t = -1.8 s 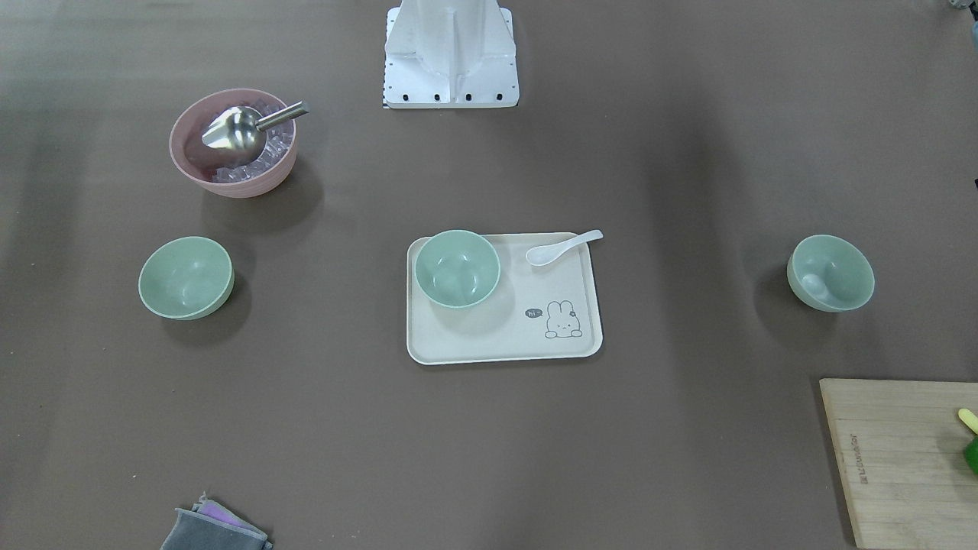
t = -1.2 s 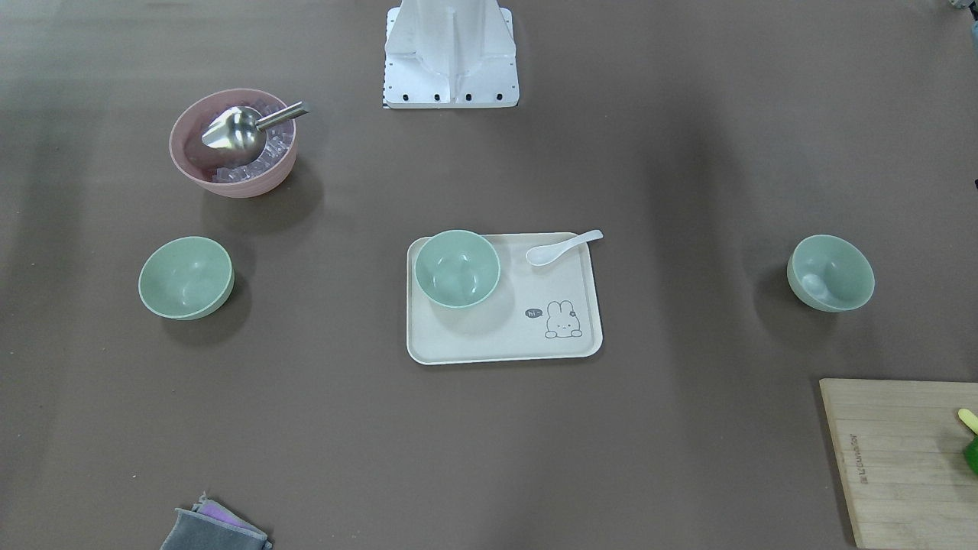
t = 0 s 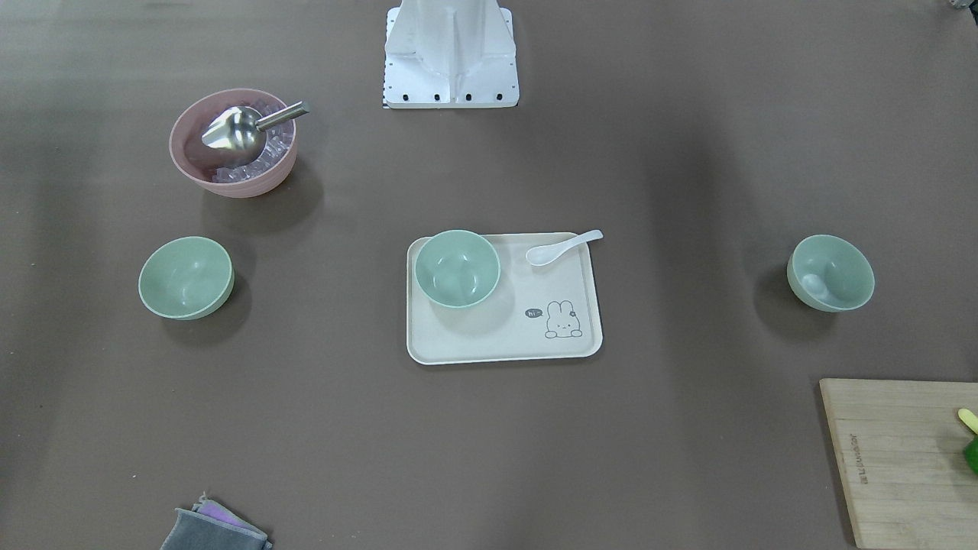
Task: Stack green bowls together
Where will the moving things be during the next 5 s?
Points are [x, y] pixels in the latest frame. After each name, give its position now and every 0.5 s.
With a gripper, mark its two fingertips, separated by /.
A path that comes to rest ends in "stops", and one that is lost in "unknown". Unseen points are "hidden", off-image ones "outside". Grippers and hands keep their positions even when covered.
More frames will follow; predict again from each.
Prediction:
green bowl: [831, 273] [831, 273] [831, 273] [831, 273] [831, 273] [831, 273] [831, 273] [827, 272] [786, 262] [745, 251] [694, 240]
robot's left gripper: outside outside [975, 261]/[914, 244] [928, 275]/[875, 266] [904, 292]/[860, 285] [887, 285]/[863, 280] [877, 282]/[863, 279] [872, 282]/[864, 280] [862, 281]/[860, 281] [830, 274]/[828, 274] [706, 247]/[704, 247]
robot's right gripper: outside outside outside outside [6, 227]/outside [3, 228]/outside [1, 228]/outside [1, 229]/outside [4, 228]/outside stops

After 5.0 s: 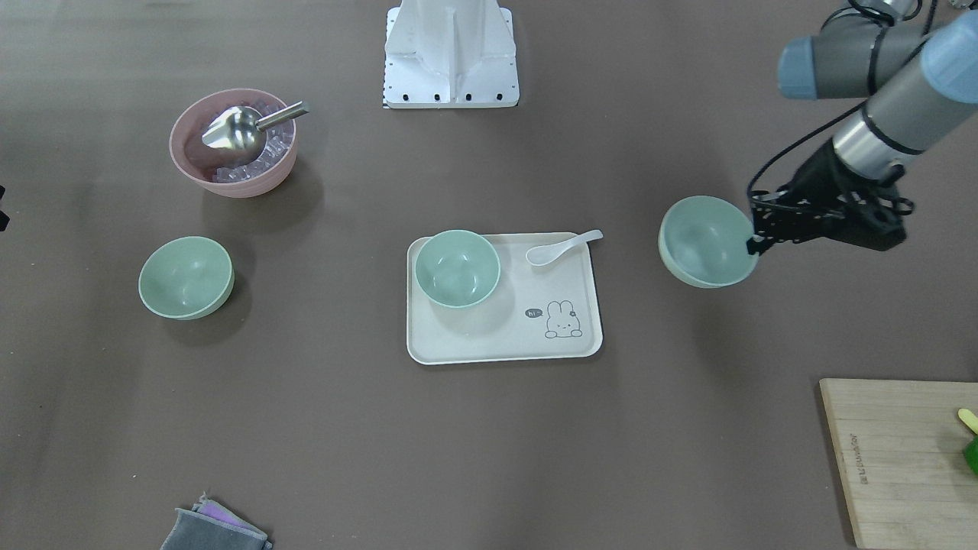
green bowl: [707, 241] [546, 227] [472, 231] [451, 247] [452, 249] [451, 253] [450, 258] [450, 262] stops
robot's left gripper: [721, 249]/[719, 248] [562, 223]/[560, 223] [507, 233]/[505, 233] [496, 245]/[494, 245] [497, 247]/[495, 247] [497, 248]/[495, 248] [494, 256]/[492, 256] [497, 260]/[494, 260] [498, 263]/[495, 263] [495, 270]/[492, 270] [497, 270]/[487, 270]

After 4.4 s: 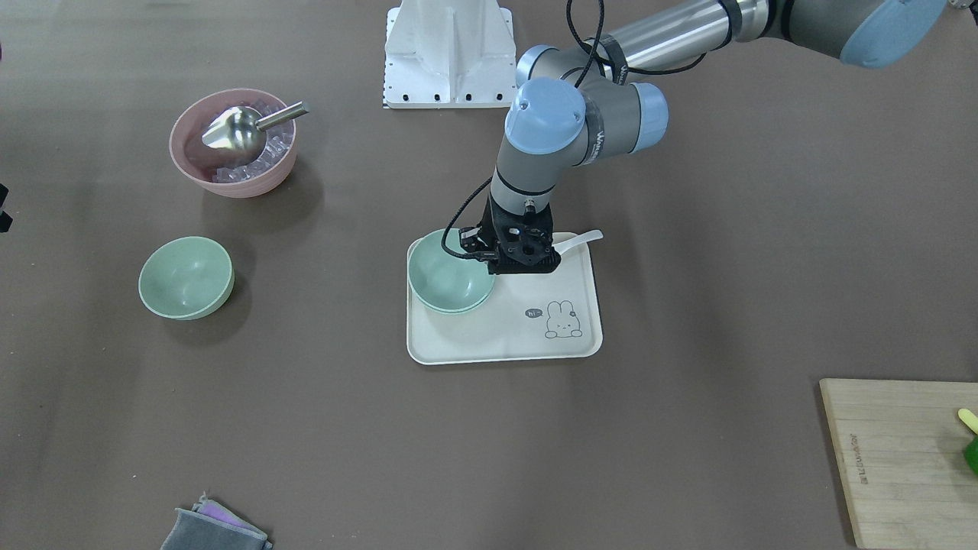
green bowl: [186, 278] [186, 278] [186, 278] [186, 278] [186, 278] [186, 278] [186, 278] [185, 278] [184, 277] [185, 275] [215, 267]
robot's left gripper: [495, 270]/[493, 270] [495, 270]/[491, 270] [521, 262]/[473, 260] [606, 240]/[545, 232] [849, 240]/[783, 227] outside/[968, 232] outside outside outside stops
robot's right gripper: [14, 229]/outside [14, 228]/outside [16, 228]/outside [31, 230]/outside [73, 245]/[6, 245] [114, 269]/[53, 265] [154, 279]/[102, 273] [160, 276]/[125, 271] [155, 273]/[138, 271] [158, 273]/[143, 271] [162, 271]/[160, 271]

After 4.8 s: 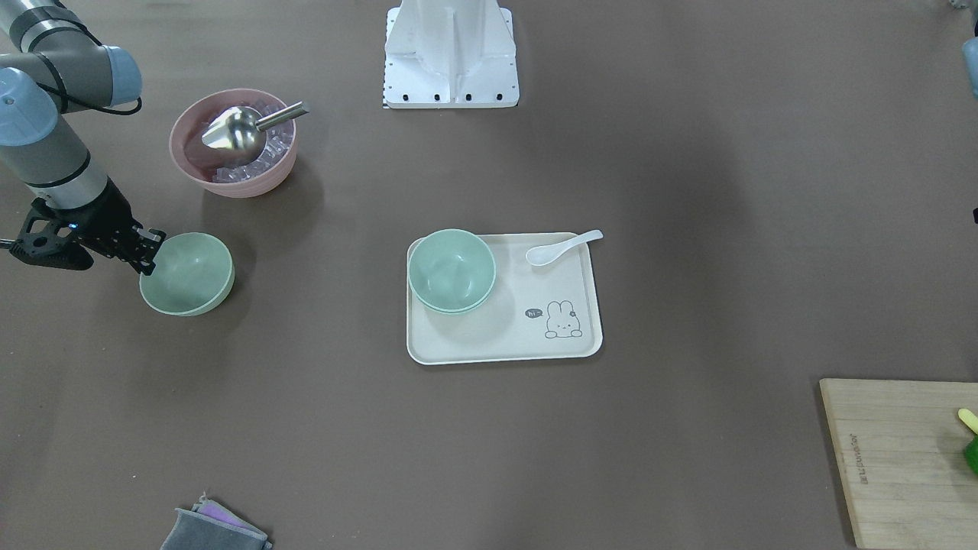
green bowl: [186, 273] [268, 255] [350, 236] [416, 225] [436, 238] [455, 251] [454, 256] stops
robot's right gripper: [157, 272]/[151, 272] [198, 275]/[196, 275] [293, 252]/[290, 252] [386, 227]/[383, 227] [416, 245]/[413, 245] [415, 250]/[412, 249] [414, 257]/[411, 257] [413, 259]/[411, 258] [414, 258]/[411, 258] [413, 260]/[410, 260] [416, 269]/[413, 269]

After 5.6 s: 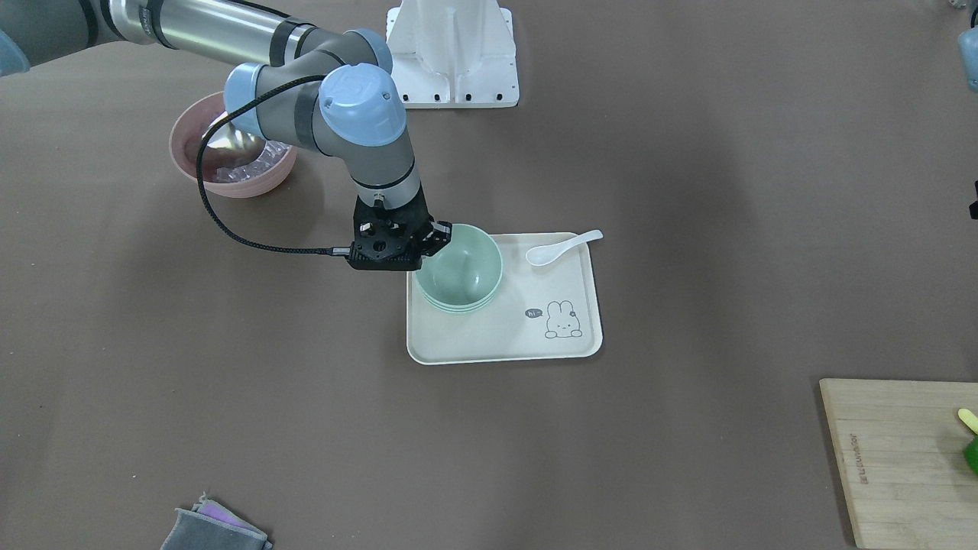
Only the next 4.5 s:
robot's left gripper: outside/[976, 214] outside/[976, 214] outside/[976, 214] outside/[976, 214] outside/[976, 215] outside/[975, 215] outside outside outside outside
robot's right gripper: [420, 268]/[416, 268] [440, 258]/[402, 258] [382, 282]/[323, 278] [241, 342]/[175, 340] [46, 349]/outside outside outside outside outside outside

